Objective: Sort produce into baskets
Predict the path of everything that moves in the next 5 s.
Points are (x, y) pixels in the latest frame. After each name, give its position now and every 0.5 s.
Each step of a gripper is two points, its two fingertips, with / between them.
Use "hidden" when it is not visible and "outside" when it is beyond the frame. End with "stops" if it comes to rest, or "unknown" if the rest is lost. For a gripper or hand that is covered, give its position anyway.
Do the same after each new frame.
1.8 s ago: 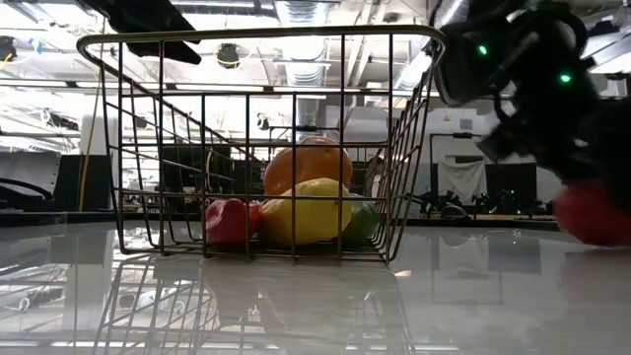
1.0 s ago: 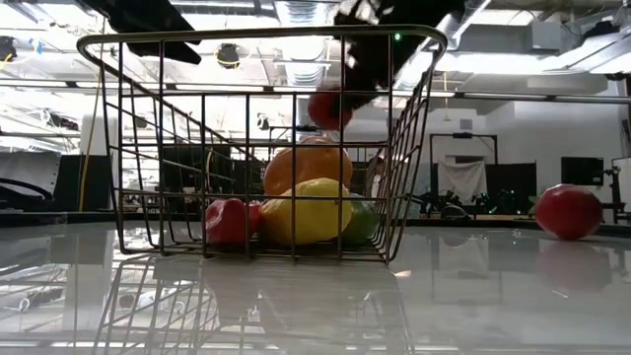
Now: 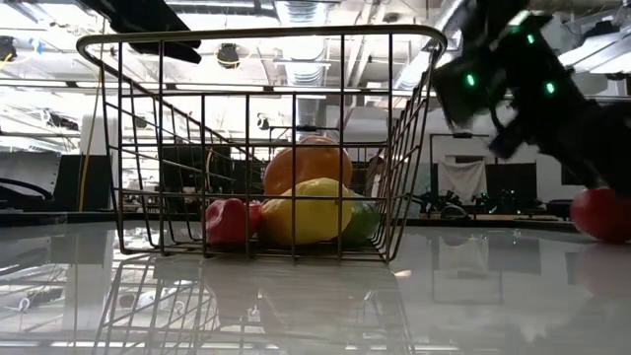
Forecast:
dark red round fruit: (605, 214) (527, 173) (448, 132) (350, 92) hidden hidden hidden hidden hidden hidden hidden
robot's left gripper: (200, 60)/(200, 47) (200, 60)/(199, 47) (200, 60)/(199, 47) (200, 60)/(199, 47) (200, 60)/(199, 48) (198, 62)/(199, 48) (195, 68)/(196, 54) stops
robot's right gripper: (629, 190)/(596, 181) (616, 230)/(587, 215) (483, 162)/(476, 143) (338, 106)/(347, 97) (471, 119)/(465, 133) outside/(626, 151) outside outside (473, 144)/(465, 123) (371, 130)/(374, 116) (399, 142)/(398, 132)

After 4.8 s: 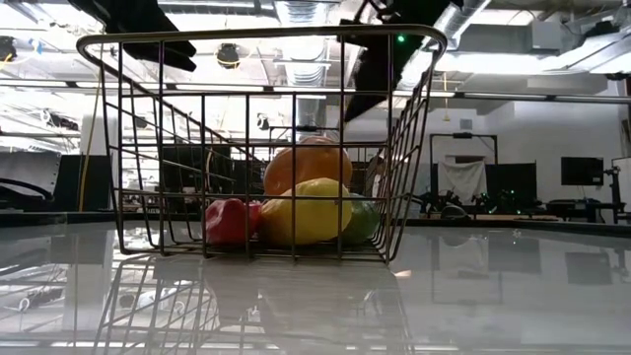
robot's left gripper: (195, 68)/(195, 55) (194, 69)/(193, 57) (193, 70)/(194, 56) (192, 72)/(194, 54) (189, 76)/(189, 58) (188, 77)/(188, 59) (201, 59)/(200, 39) (209, 43)/(204, 16) (208, 15)/outside (166, 19)/outside (157, 57)/(147, 30)
robot's right gripper: (344, 119)/(351, 107) (570, 146)/(544, 152) outside outside outside outside outside (378, 95)/(387, 95) (337, 93)/(351, 100) (398, 91)/(409, 103) (449, 91)/(456, 109)

